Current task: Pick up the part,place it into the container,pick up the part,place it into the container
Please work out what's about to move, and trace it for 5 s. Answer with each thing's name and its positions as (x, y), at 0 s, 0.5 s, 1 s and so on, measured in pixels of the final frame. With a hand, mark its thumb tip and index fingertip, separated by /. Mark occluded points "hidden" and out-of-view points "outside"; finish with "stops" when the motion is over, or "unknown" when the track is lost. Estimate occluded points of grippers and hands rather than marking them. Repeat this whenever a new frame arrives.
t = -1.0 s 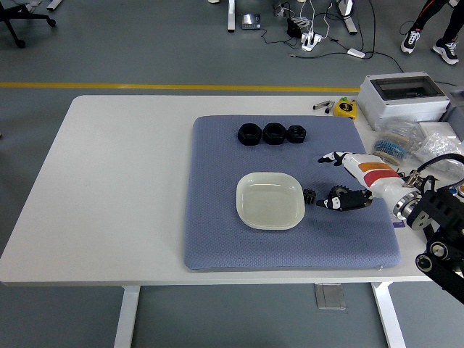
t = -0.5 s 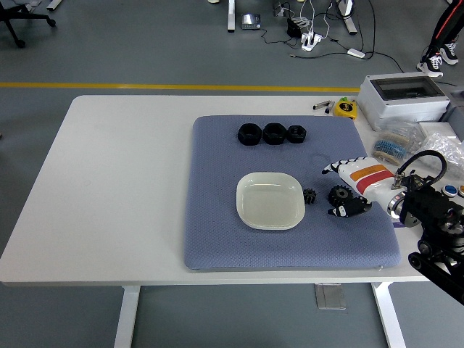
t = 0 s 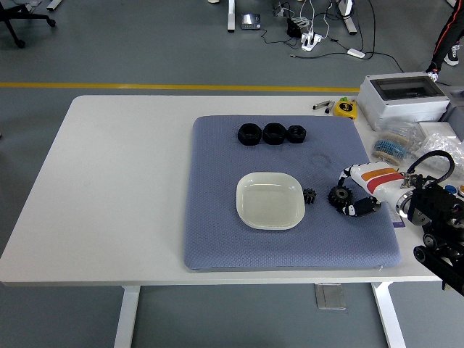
large black gear: (340, 196) (341, 197) (333, 190) (304, 175) (271, 192) (270, 210) stops
white and black robot hand: (338, 210)/(339, 186) (339, 210)/(341, 186) (330, 204)/(332, 179) (303, 191)/(302, 163) (275, 201)/(270, 171) (285, 191)/(278, 145) (305, 197)/(303, 159) (305, 208)/(306, 178) (305, 208)/(310, 185) (304, 207)/(311, 190) (303, 203)/(319, 193)

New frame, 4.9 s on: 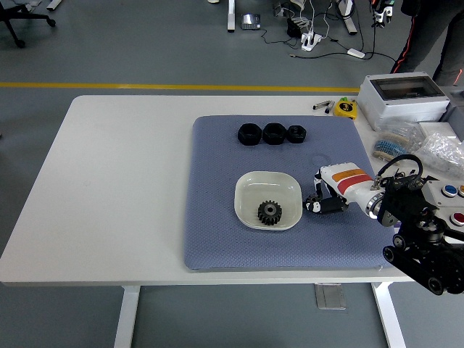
small black gear: (311, 203) (319, 193) (295, 176) (270, 199) (248, 202) stops
white and black robot hand: (303, 205)/(318, 195) (304, 194)/(324, 186) (278, 178)/(300, 167) (253, 201)/(276, 189) (252, 204)/(265, 178) (266, 180)/(279, 157) (298, 148)/(311, 127) (351, 115)/(362, 94) (370, 131)/(372, 117) (373, 136)/(368, 124) (373, 132)/(368, 121)

